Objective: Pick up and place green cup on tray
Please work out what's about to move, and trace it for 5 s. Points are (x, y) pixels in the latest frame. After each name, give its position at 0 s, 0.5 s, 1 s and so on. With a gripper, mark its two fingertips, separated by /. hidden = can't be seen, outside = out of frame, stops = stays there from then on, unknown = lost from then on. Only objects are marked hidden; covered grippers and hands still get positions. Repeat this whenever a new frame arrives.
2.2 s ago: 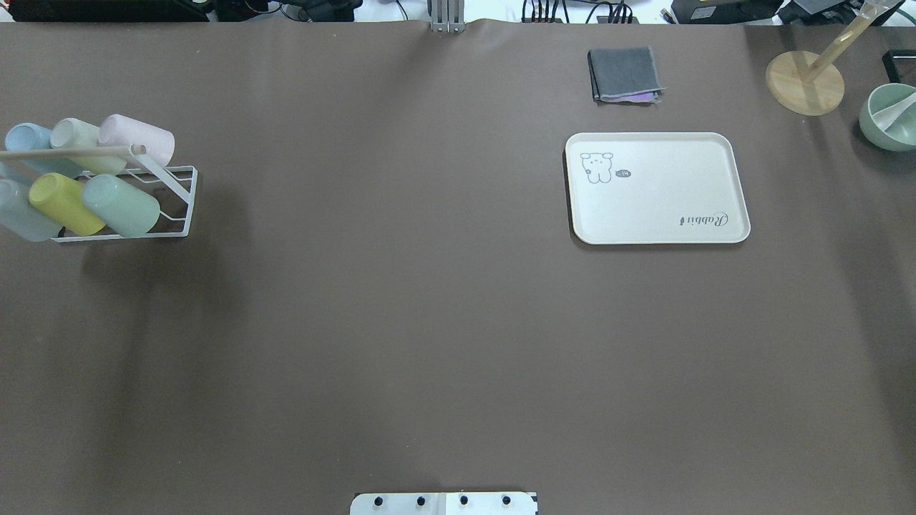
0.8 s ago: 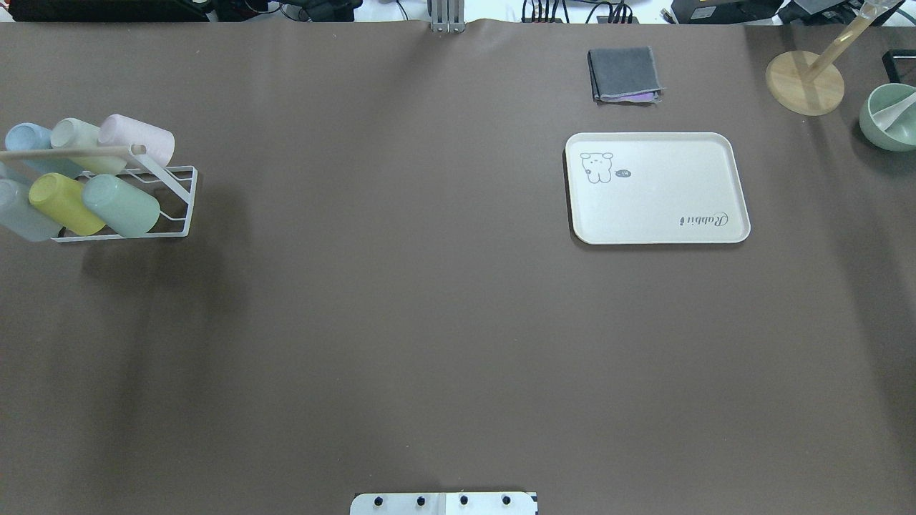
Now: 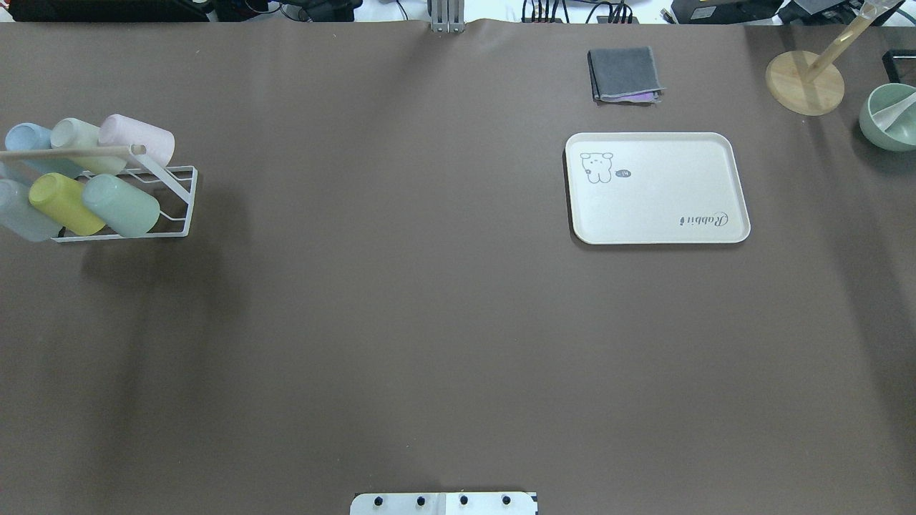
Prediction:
robot's left gripper: outside outside outside outside outside outside outside/(44, 312) (66, 285)/(105, 343) (125, 264)/(142, 322) (140, 258)/(122, 308) (144, 237)/(95, 270)
robot's right gripper: outside outside outside (803, 199)/(851, 203) (741, 176)/(785, 178) (722, 177)/(762, 177) (723, 185)/(759, 184) (717, 181)/(743, 181) (719, 183)/(738, 183) (727, 185)/(731, 185) (727, 185)/(729, 185)

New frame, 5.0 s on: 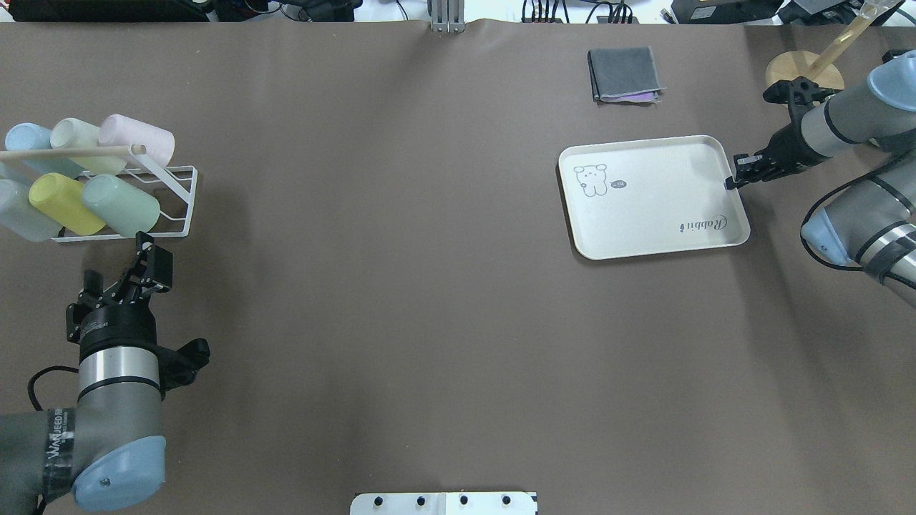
white rectangular tray: (653, 197) (573, 200) (494, 203) (422, 228) (410, 245) (425, 255) (439, 251) (448, 248) stops
robot's left gripper: (143, 237)/(95, 271) (145, 240)/(92, 268) (162, 218)/(108, 242) (149, 205)/(94, 228) (141, 195)/(86, 219) (142, 188)/(88, 212) (138, 184)/(84, 208) (135, 183)/(82, 207) (135, 184)/(81, 208) (132, 184)/(84, 206) (128, 181)/(90, 199)
robot's right gripper: (727, 185)/(729, 185) (696, 174)/(698, 174) (586, 190)/(588, 190) (503, 222)/(506, 223) (492, 244)/(495, 245) (512, 244)/(514, 244) (531, 240)/(533, 240) (533, 232)/(549, 234) (578, 191)/(625, 201) (680, 176)/(724, 181) (790, 215)/(831, 208)

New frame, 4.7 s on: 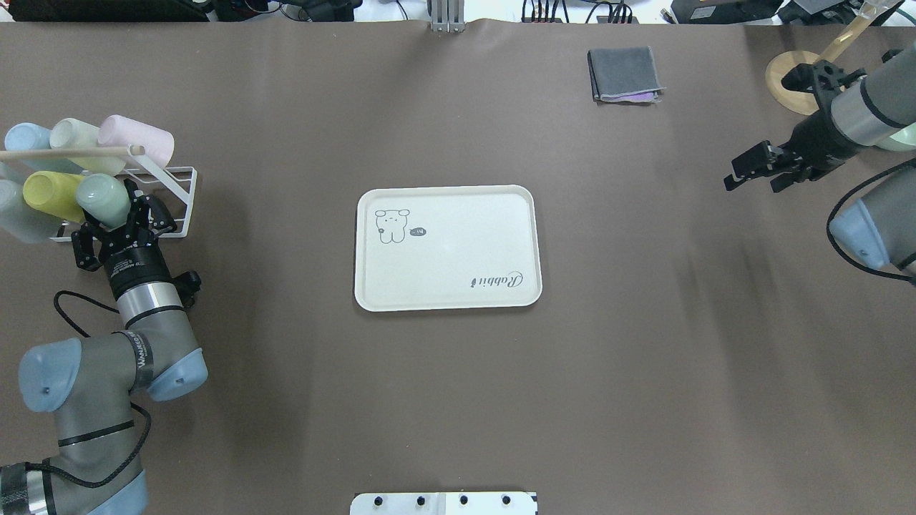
green cup: (105, 200) (107, 198) (104, 187) (96, 182) (72, 174) (68, 166) (94, 182) (122, 196) (188, 205) (285, 198) (377, 176)
robot's left gripper: (127, 183)/(88, 201) (130, 179)/(92, 198) (128, 168)/(89, 188) (104, 159)/(64, 180) (101, 146)/(61, 166) (98, 146)/(65, 171) (105, 147)/(86, 179) (126, 168)/(135, 209) (168, 183)/(196, 221) (270, 185)/(306, 214) (365, 166)/(402, 193)
robot's right gripper: (726, 187)/(770, 188) (840, 234)/(880, 223) outside outside outside outside outside outside outside outside outside

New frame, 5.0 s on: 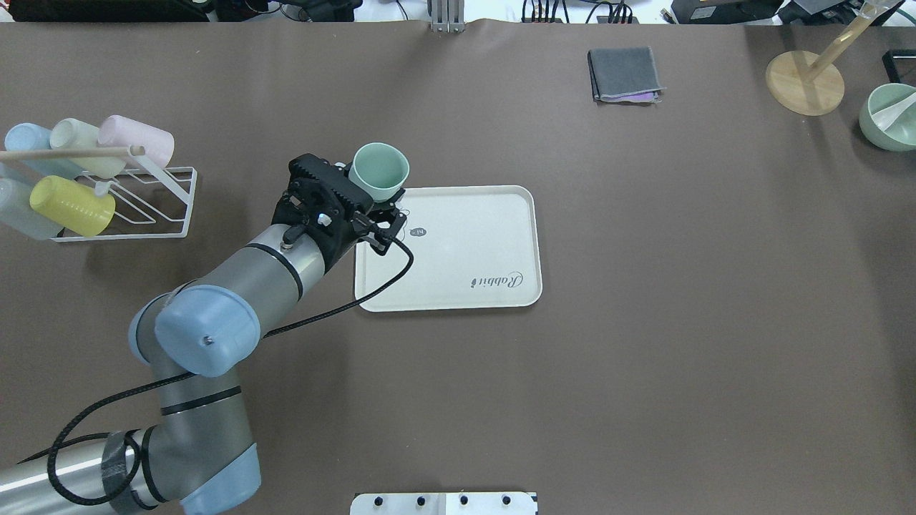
green cup: (376, 176) (411, 176) (451, 199) (448, 207) (443, 210) (437, 215) (435, 215) (439, 211) (437, 225) stops
robot's left gripper: (363, 167)/(401, 194) (414, 178)/(447, 204) (442, 193)/(473, 216) (440, 200)/(470, 222) (433, 205)/(462, 226) (429, 207)/(457, 228) (427, 206)/(454, 227) (431, 204)/(458, 225) (426, 204)/(464, 233) (424, 204)/(461, 234) (435, 186)/(474, 218)

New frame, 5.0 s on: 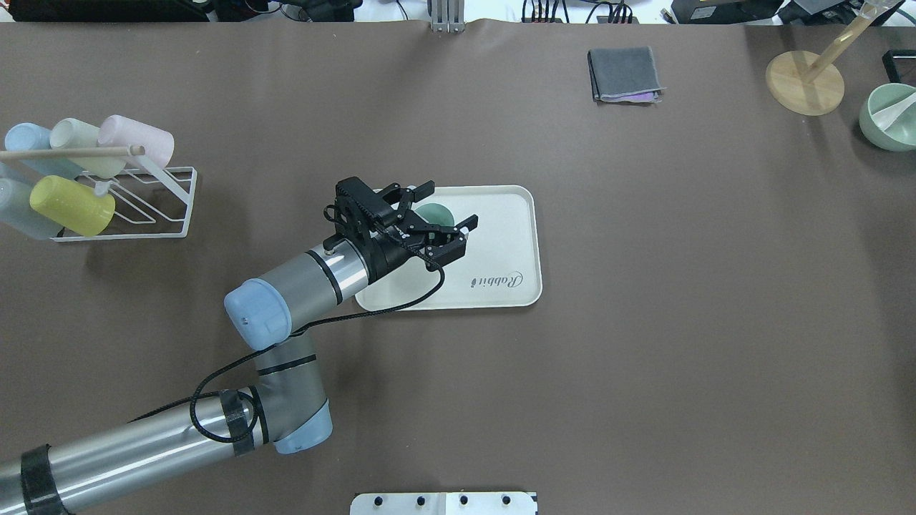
robot's left gripper: (434, 187)/(474, 219) (434, 135)/(478, 167) (407, 89)/(452, 122) (291, 14)/(341, 42) (174, 36)/(233, 62) (35, 50)/(89, 77) outside outside outside stops

